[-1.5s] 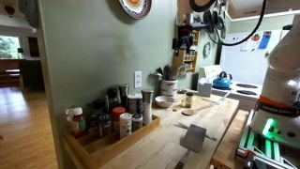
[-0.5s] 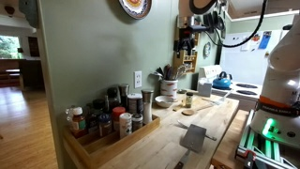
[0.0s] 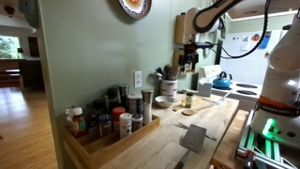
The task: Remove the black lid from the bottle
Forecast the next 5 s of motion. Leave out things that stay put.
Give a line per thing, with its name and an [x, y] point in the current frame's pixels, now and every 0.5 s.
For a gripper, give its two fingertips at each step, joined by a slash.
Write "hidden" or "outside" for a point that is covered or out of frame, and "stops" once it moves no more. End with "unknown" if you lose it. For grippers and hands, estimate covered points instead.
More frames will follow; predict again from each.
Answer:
gripper: [193, 70]/[183, 71] [197, 80]/[188, 81] [197, 86]/[188, 88] [196, 89]/[188, 91] [194, 90]/[186, 93] [194, 92]/[185, 94] [193, 94]/[186, 95] [191, 94]/[186, 95] [192, 90]/[187, 92] [193, 91]/[188, 93] [193, 94]/[188, 96]

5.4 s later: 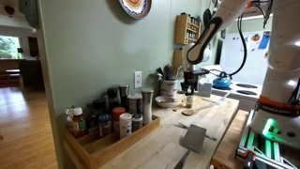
black lid: [189, 94] [188, 93] [184, 92] [180, 90] [176, 88] [176, 88] [175, 101] [170, 106] [165, 111] [161, 116] [161, 117]
gripper: [192, 94]/[187, 96] [191, 93]/[186, 95] [189, 90]/[184, 91] [184, 87]/[181, 90] [175, 88]/[174, 90] [175, 88]/[174, 90] [175, 100]/[173, 103] [171, 107]/[169, 111] [164, 109]/[161, 112] [162, 114]/[158, 118] [162, 111]/[156, 116]

